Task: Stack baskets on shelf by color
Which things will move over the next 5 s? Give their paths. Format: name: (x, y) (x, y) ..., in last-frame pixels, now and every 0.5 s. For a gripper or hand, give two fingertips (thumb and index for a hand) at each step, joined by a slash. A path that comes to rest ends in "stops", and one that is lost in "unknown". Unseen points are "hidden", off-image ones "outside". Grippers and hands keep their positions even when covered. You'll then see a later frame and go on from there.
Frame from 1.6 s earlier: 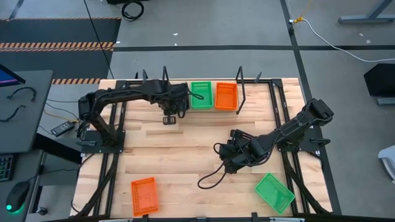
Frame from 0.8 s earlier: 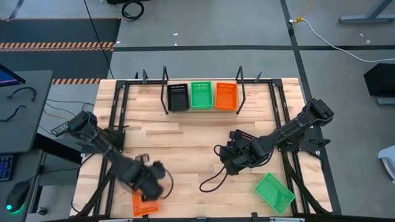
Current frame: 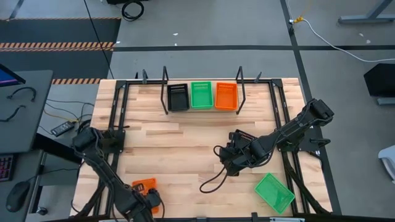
orange basket: (145, 197) (147, 198) (148, 199) (148, 199) (149, 194) (162, 169) (189, 126) (212, 88) (220, 81) (225, 82) (226, 85)
robot's left gripper: (145, 208)/(146, 211) (143, 211)/(144, 214) (143, 215)/(143, 219) (143, 213)/outside (143, 208)/(142, 214) (159, 182)/(159, 183) (194, 137)/(194, 137) (208, 107)/(208, 107) (217, 99)/(217, 99) (224, 96)/(224, 96) (223, 97)/(223, 97)
robot's right gripper: (223, 156)/(224, 150) (223, 157)/(224, 151) (223, 157)/(224, 151) (224, 157)/(224, 152) (224, 157)/(224, 152) (227, 154)/(228, 149) (235, 153)/(236, 148) (233, 147)/(235, 142) (232, 137)/(234, 132) (239, 144)/(241, 139) (240, 139)/(242, 134)

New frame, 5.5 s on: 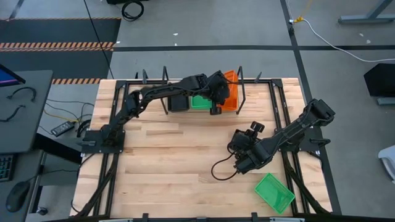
orange basket: (227, 88) (227, 94) stops
robot's left gripper: (224, 100)/(224, 100) (223, 105)/(223, 105) (224, 101)/(224, 105) (227, 97)/(227, 102) (222, 85)/(222, 88) (228, 78)/(228, 79) (232, 87)/(232, 88) (199, 92)/(199, 93) (178, 94)/(178, 94) (176, 94)/(176, 96) (178, 108)/(178, 112)
robot's right gripper: (241, 136)/(244, 132) (241, 136)/(244, 132) (241, 136)/(244, 131) (245, 135)/(247, 131) (251, 135)/(254, 131) (251, 136)/(254, 132) (253, 137)/(257, 133) (253, 143)/(256, 138) (248, 159)/(251, 152) (259, 184)/(257, 175) (264, 191)/(261, 182)

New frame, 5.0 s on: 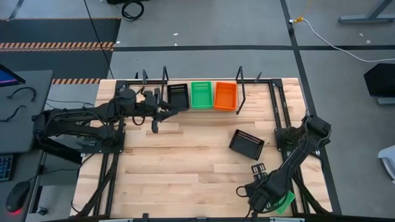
green basket: (275, 193) (273, 195) (238, 172) (209, 147) (206, 119) (203, 91) (203, 87) (204, 88) (204, 89) (204, 91) (203, 93)
human hand: outside outside outside outside outside (233, 220)/(230, 211) (234, 220)/(231, 210) (236, 220)/(231, 209) (235, 220)/(231, 210) (233, 221)/(229, 214) (231, 221)/(226, 218)
robot's left gripper: (178, 108)/(178, 112) (179, 121)/(178, 126) (179, 124)/(178, 129) (179, 125)/(178, 129) (176, 124)/(175, 129) (176, 114)/(176, 119) (175, 106)/(176, 111) stops
robot's right gripper: (264, 191)/(261, 182) (257, 183)/(256, 181) (231, 170)/(231, 169) (209, 132)/(209, 132) (207, 87)/(207, 86) (203, 72)/(203, 71) (199, 73)/(199, 72) (201, 75)/(201, 75) (206, 76)/(206, 75) (204, 77)/(204, 73) (202, 85)/(202, 81)

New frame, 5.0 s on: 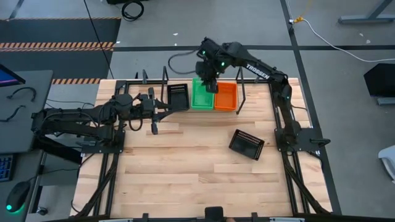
human hand: (231, 221)/(226, 218) (230, 218)/(227, 207) (230, 214)/(226, 201) (233, 212)/(232, 199) (233, 212)/(233, 199) (231, 214)/(231, 200) (230, 211)/(229, 196) (232, 211)/(233, 197) (235, 212)/(237, 198) (234, 213)/(237, 199) (232, 212)/(234, 198)
robot's right gripper: (202, 85)/(202, 81) (201, 84)/(201, 79) (204, 84)/(204, 80) (204, 77)/(204, 77) (206, 78)/(206, 78) (205, 81)/(205, 81) (203, 80)/(203, 78) stops

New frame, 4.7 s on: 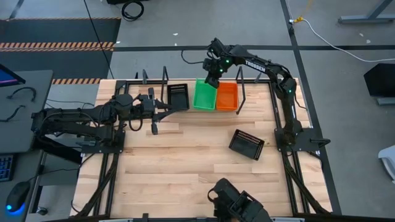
human hand: (234, 214)/(236, 200) (231, 211)/(232, 196) (228, 209)/(228, 195) (227, 214)/(225, 203) (227, 221)/(224, 215) (226, 221)/(223, 218) outside outside outside outside outside
robot's right gripper: (205, 83)/(205, 83) (201, 76)/(201, 74) (201, 82)/(202, 78) (198, 80)/(199, 75) (199, 94)/(199, 90) (203, 95)/(203, 91) (199, 99)/(199, 95) (205, 104)/(204, 100) (209, 104)/(209, 100) stops

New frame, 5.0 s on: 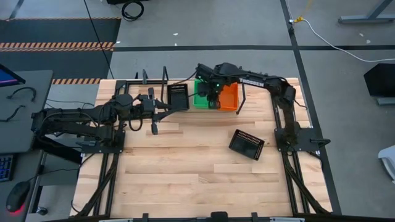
black basket: (247, 144) (247, 144) (247, 144) (247, 144) (247, 144) (247, 144) (247, 144) (247, 144) (247, 144) (246, 144) (224, 145)
robot's right gripper: (209, 101)/(208, 97) (224, 98)/(225, 94) (229, 103)/(230, 99) (233, 121)/(234, 117) (234, 114)/(235, 110) (233, 114)/(234, 110) (247, 132)/(246, 127) (266, 151)/(263, 147) (265, 156)/(260, 150) (262, 159)/(258, 153) (233, 164)/(232, 163)

